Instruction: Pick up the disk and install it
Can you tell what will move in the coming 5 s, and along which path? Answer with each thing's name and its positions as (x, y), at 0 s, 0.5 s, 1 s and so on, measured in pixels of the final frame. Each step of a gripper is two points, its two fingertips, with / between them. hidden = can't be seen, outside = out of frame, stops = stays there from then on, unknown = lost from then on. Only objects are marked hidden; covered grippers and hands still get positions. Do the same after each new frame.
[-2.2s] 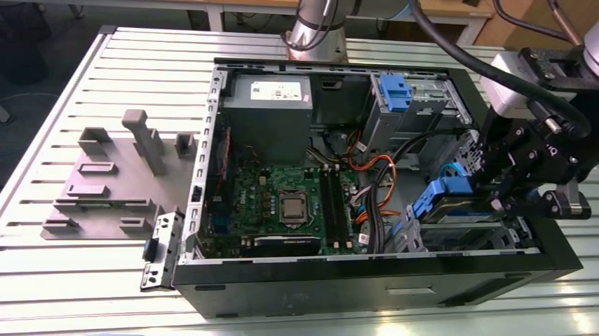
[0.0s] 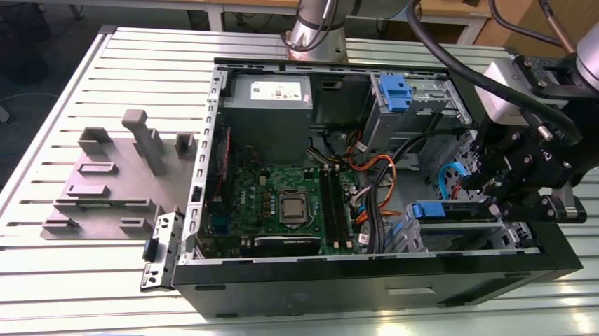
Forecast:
black robot gripper: (461, 183)/(475, 211) (459, 184)/(472, 212) (456, 184)/(469, 212) (456, 184)/(469, 212) (456, 184)/(469, 212) (456, 183)/(469, 211) (458, 181)/(471, 206) (460, 180)/(473, 203) (459, 175)/(471, 199) (459, 169)/(470, 194) (459, 168)/(469, 193)

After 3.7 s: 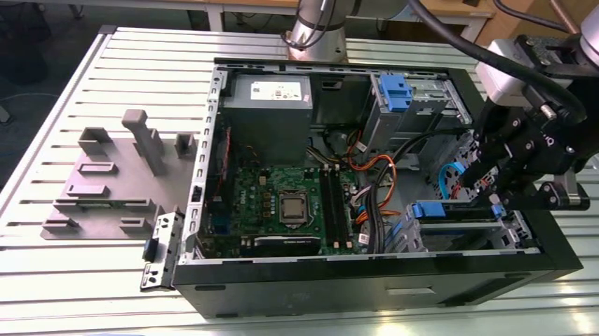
black robot gripper: (460, 180)/(473, 203) (459, 172)/(471, 197) (459, 168)/(469, 193) (459, 167)/(469, 192) (459, 169)/(469, 194) (459, 170)/(469, 195) (459, 172)/(470, 196) (459, 173)/(470, 197) (461, 181)/(466, 191) stops

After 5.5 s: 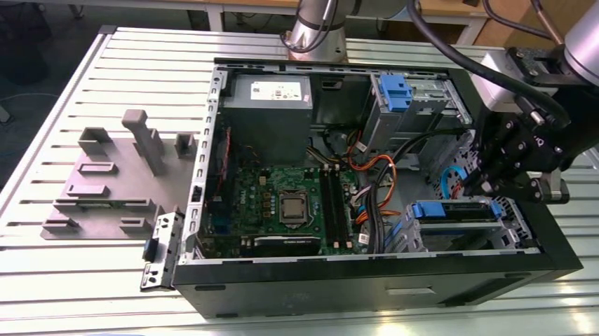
black robot gripper: (463, 185)/(466, 191) (463, 186)/(466, 193) (462, 187)/(465, 194) (461, 189)/(464, 195) (460, 189)/(462, 196) (458, 191)/(461, 197) (457, 192)/(460, 199) stops

